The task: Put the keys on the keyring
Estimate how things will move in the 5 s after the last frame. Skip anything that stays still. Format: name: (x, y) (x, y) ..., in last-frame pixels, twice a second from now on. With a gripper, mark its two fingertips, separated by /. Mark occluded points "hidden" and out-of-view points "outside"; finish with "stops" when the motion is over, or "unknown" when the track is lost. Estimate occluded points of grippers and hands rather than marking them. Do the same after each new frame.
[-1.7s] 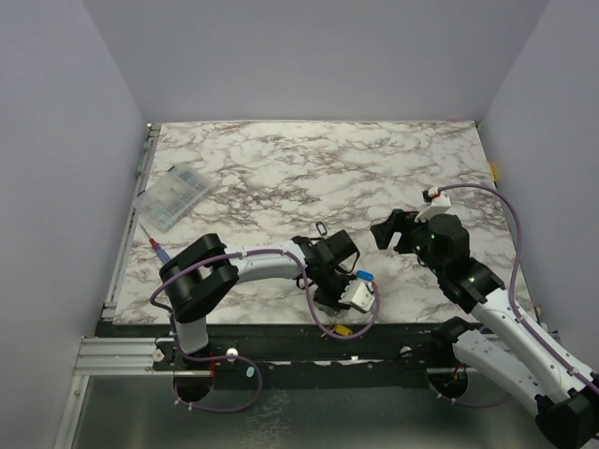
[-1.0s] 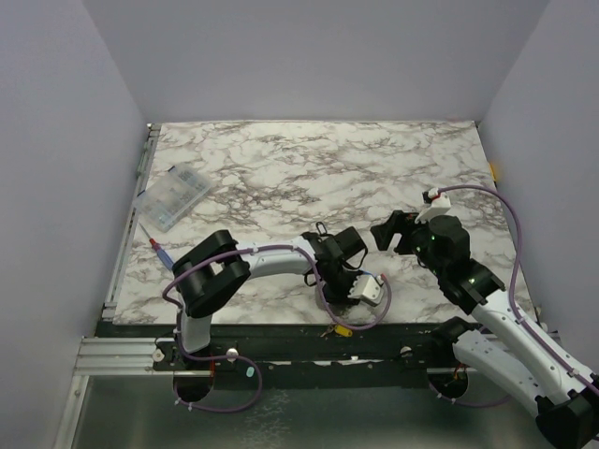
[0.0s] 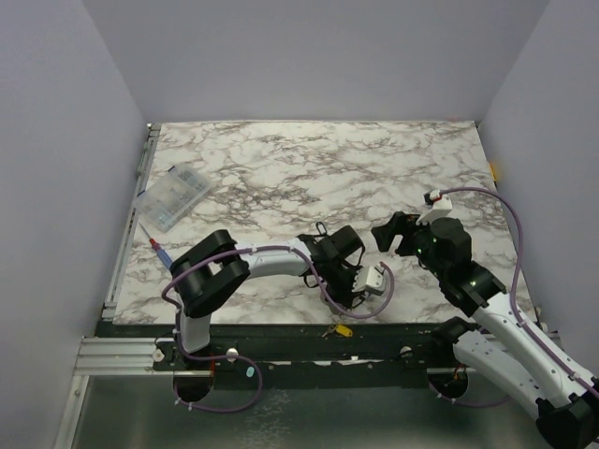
key with yellow tag: (340, 330) (332, 311) hidden hidden (314, 290) stops
key with blue tag: hidden (351, 270) (345, 265) (339, 258) (335, 254) (336, 254) (336, 254) (336, 254) (336, 254) (336, 254) hidden
key with black tag: (322, 230) (322, 230) (322, 230) (322, 230) (322, 230) (322, 230) (322, 230) (321, 229) (326, 230) (336, 235) hidden
metal keyring: (333, 299) (333, 290) (327, 279) (323, 276) stops
robot's left gripper: (351, 306)/(351, 306) (340, 292)/(340, 292) (329, 270)/(329, 270) (321, 264)/(321, 264) (318, 273)/(318, 273) stops
robot's right gripper: (375, 227)/(400, 227) (373, 227)/(399, 228) (367, 223)/(392, 224) (358, 222)/(382, 222) (336, 220)/(358, 220) (317, 228)/(334, 226) (318, 231)/(331, 231) (322, 232)/(326, 232) (326, 230)/(327, 230) (338, 227)/(338, 227) (334, 247)/(334, 247)

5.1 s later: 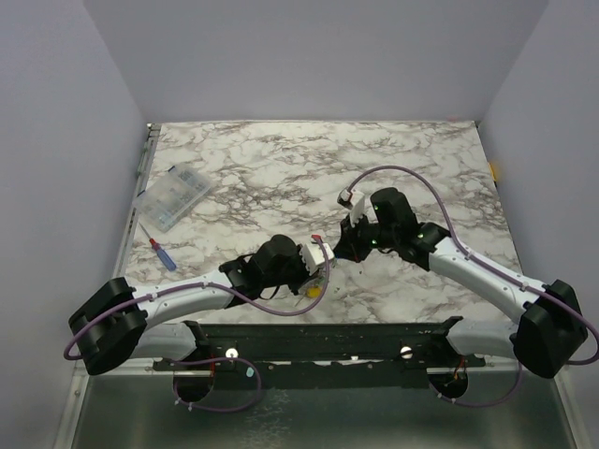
robot's right gripper: (333, 253)/(333, 253) (330, 273)/(330, 273) (324, 271)/(324, 271) (323, 273)/(324, 273) (325, 272)/(325, 272) (325, 268)/(325, 268) (324, 266)/(324, 266) (325, 266)/(325, 266) (324, 267)/(324, 267) (322, 269)/(327, 265) (323, 265)/(331, 254)

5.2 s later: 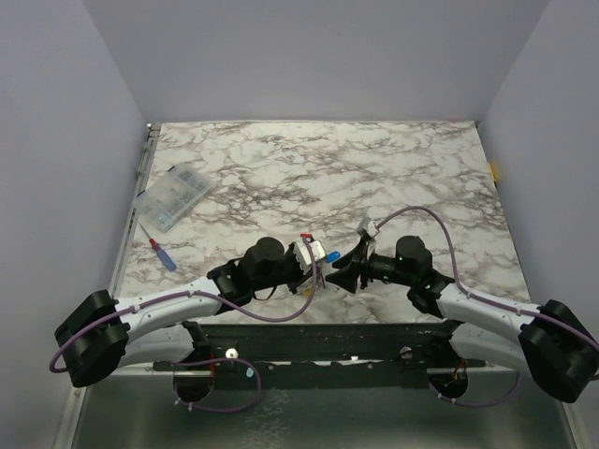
robot's left gripper: (321, 269)/(321, 269) (321, 270)/(321, 270) (322, 269)/(322, 269) (321, 269)/(321, 269) (320, 263)/(324, 278) (323, 253)/(323, 265) (317, 271)/(317, 276) (317, 274)/(316, 280) (317, 269)/(316, 279) (320, 269)/(319, 278) (322, 271)/(321, 278)
robot's right gripper: (326, 277)/(332, 264) (320, 276)/(324, 263) (318, 274)/(320, 266) (318, 273)/(318, 272) (319, 268)/(319, 268) (318, 274)/(318, 273) (320, 277)/(320, 277) stops

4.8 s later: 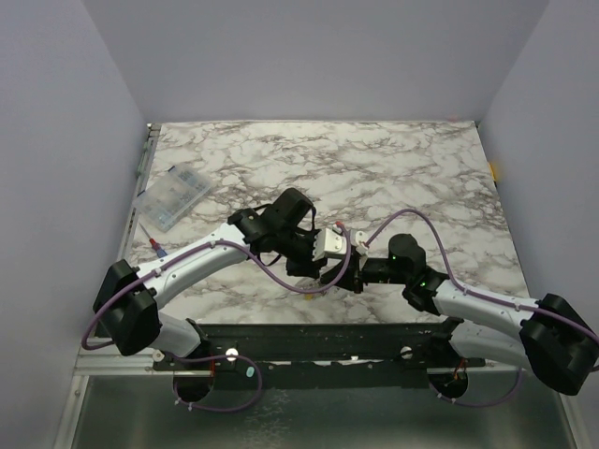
key with yellow tag: (309, 295) (309, 294) (310, 294) (311, 294) (309, 290) (305, 285) (306, 281) (313, 281) hidden (314, 279) (314, 275)
metal keyring: (314, 283) (314, 283) (314, 283) (319, 284) (320, 284) (321, 284) (325, 281) (337, 272) (334, 270) (331, 269) (335, 262)
robot's left gripper: (321, 270)/(320, 277) (324, 270)/(322, 279) (324, 270)/(323, 278) (319, 277)/(317, 289) (321, 276)/(320, 285) (319, 276)/(319, 277) (321, 273)/(321, 274) (327, 268)/(327, 268) (326, 267)/(326, 267) (327, 265)/(327, 265) (328, 262)/(328, 262)
robot's right gripper: (321, 279)/(321, 278) (321, 277)/(321, 277) (322, 277)/(322, 277) (323, 278)/(323, 277) (322, 276)/(322, 276) (320, 275)/(320, 274) (319, 279)/(320, 268) (334, 257)/(339, 244) (335, 260)/(338, 255) (330, 271)/(332, 265) (330, 269)/(331, 267)

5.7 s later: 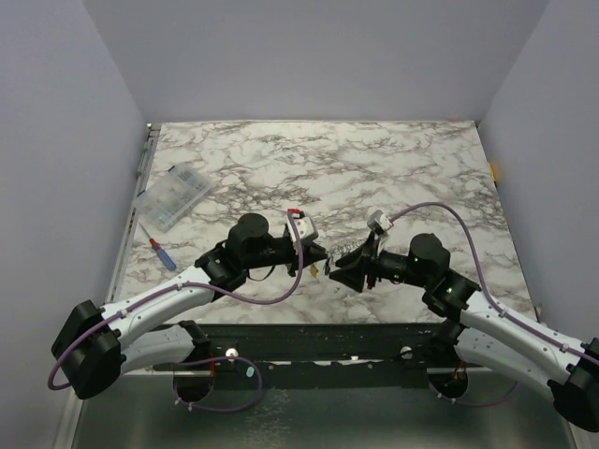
key with yellow tag: (314, 270) (312, 259) (313, 252) (313, 252) (313, 255) (312, 258) (310, 265) (310, 267) (310, 268) (310, 270) hidden
key with black tag: (328, 267) (327, 257) hidden hidden hidden (324, 246) (326, 255) (326, 259) stops
metal keyring: (341, 251) (338, 237) (332, 229) (332, 230) (331, 230) (330, 231) (328, 243) (327, 247) (326, 249) (325, 252) (323, 256)
robot's left gripper: (327, 253)/(327, 253) (324, 240)/(325, 240) (323, 234)/(323, 234) (323, 234)/(323, 234) (320, 237)/(320, 237) (320, 233)/(320, 233) (324, 243)/(324, 244) (324, 248)/(324, 248) (324, 249)/(324, 249) (324, 249)/(324, 250) (319, 240)/(325, 257)
robot's right gripper: (330, 274)/(335, 263) (323, 257)/(337, 244) (315, 250)/(329, 239) (326, 244)/(329, 241) (319, 252)/(323, 249) (322, 267)/(336, 254) (323, 242)/(330, 228) (316, 249)/(321, 236) (320, 250)/(322, 243) stops

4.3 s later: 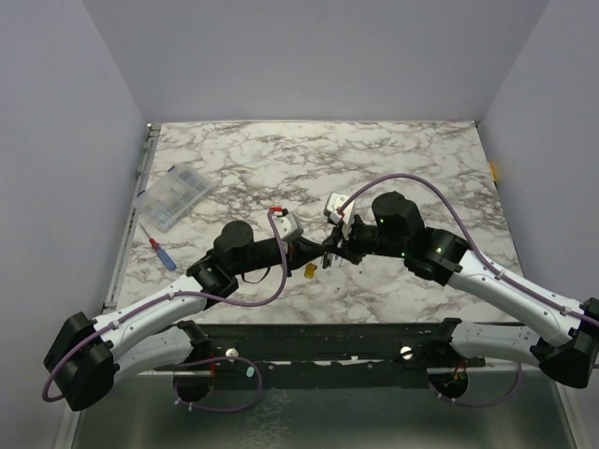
key with yellow tag: (310, 270) hidden (310, 273) (314, 280) (319, 286) (324, 290) (327, 288) (330, 288) (330, 282) (331, 280) (326, 279)
key with black tag: (326, 261) (328, 262) (328, 265) (328, 272) (332, 276) (335, 279) (335, 280) (332, 280) (325, 280) (321, 281) (318, 283)
metal keyring: (326, 250) (324, 254) (321, 258) (320, 266) (325, 272) (330, 276) (331, 275) (331, 273) (330, 268) (328, 268) (325, 268)
robot's left gripper: (324, 249)/(324, 250) (320, 240)/(326, 255) (315, 240)/(320, 257) (319, 243)/(321, 254) (328, 256)/(328, 264) (331, 264)/(331, 269) (332, 270)/(332, 270) (330, 267)/(330, 267) (328, 263)/(328, 263) (324, 261)/(324, 261) (322, 264)/(322, 264)
robot's right gripper: (321, 246)/(321, 245) (322, 247)/(323, 246) (323, 249)/(323, 249) (324, 260)/(324, 260) (330, 264)/(330, 263) (331, 265)/(331, 264) (329, 265)/(329, 265) (326, 264)/(327, 260) (329, 258)/(339, 234) (330, 260)/(338, 243) (326, 263)/(333, 246)

